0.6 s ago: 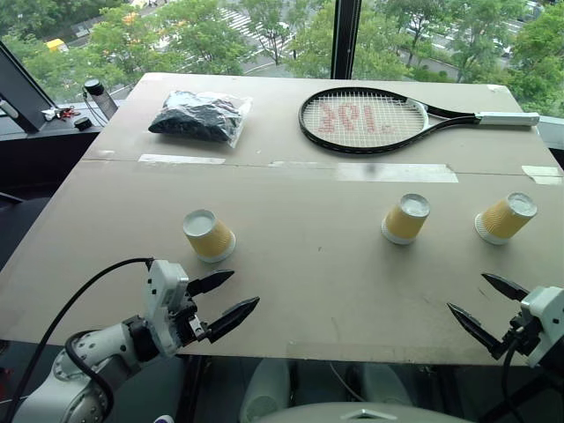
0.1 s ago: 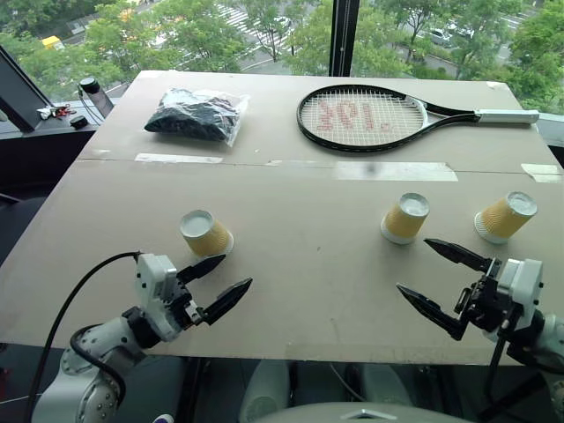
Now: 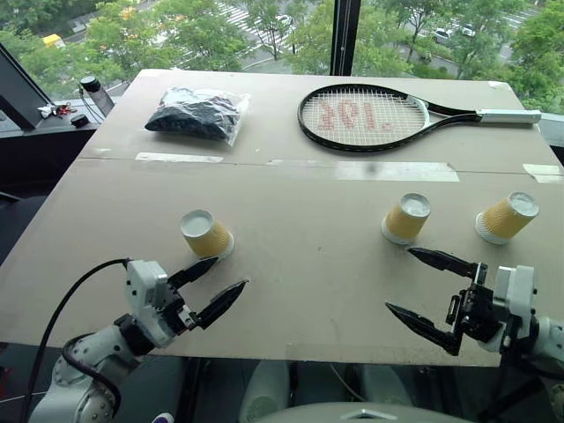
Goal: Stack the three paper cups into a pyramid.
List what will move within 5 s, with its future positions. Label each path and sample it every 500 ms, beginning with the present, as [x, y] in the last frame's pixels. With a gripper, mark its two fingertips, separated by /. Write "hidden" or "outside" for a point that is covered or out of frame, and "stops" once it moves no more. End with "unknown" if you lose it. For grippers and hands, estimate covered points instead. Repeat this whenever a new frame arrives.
yellow paper cup: [207, 235] [208, 235] [210, 235] [219, 228] [265, 214] [302, 211] [301, 215] [301, 215] [300, 215] stops
yellow paper cup: [405, 219] [405, 219] [405, 219] [405, 219] [405, 219] [405, 219] [405, 219] [405, 219] [400, 218] [391, 217] [342, 226]
left gripper: [219, 257]/[248, 280] [210, 242]/[239, 261] [201, 227]/[230, 241] [205, 212]/[232, 222] [256, 198]/[277, 211] [301, 193]/[315, 211] [294, 199]/[309, 226] [254, 221]/[273, 249] [245, 241]/[264, 275] [241, 250]/[259, 285] [227, 256]/[248, 287]
right gripper: [407, 249]/[385, 303] [403, 249]/[382, 304] [399, 249]/[378, 304] [397, 252]/[377, 305] [407, 259]/[380, 307] [418, 262]/[384, 306] [424, 251]/[388, 289] [437, 213]/[398, 233] [425, 200]/[390, 215] [408, 195]/[377, 209] [349, 204]/[327, 226]

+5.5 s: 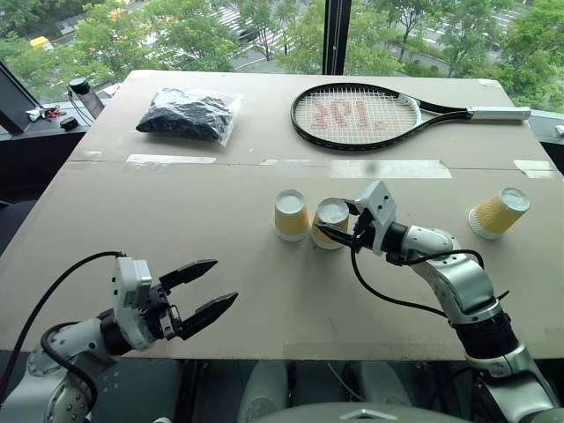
yellow paper cup: [499, 213] [499, 213] [499, 213] [498, 213] [499, 211] [501, 210] [408, 166] [327, 170] [317, 182] [312, 190] [313, 189]
left gripper: [218, 261]/[238, 293] [229, 256]/[246, 291] [244, 249]/[257, 290] [256, 246]/[265, 290] [263, 240]/[272, 286] [270, 234]/[279, 282] [206, 226]/[224, 263] [163, 242]/[174, 281] [162, 242]/[171, 282] [165, 241]/[176, 278] [186, 242]/[203, 273]
right gripper: [336, 200]/[315, 224] [399, 188]/[369, 208] [477, 173]/[437, 187] [513, 179]/[475, 185] [518, 185]/[483, 191] [524, 190]/[492, 197] [427, 142]/[396, 159] [336, 138]/[312, 170] [323, 150]/[302, 183] [324, 163]/[306, 198] [368, 180]/[351, 220]

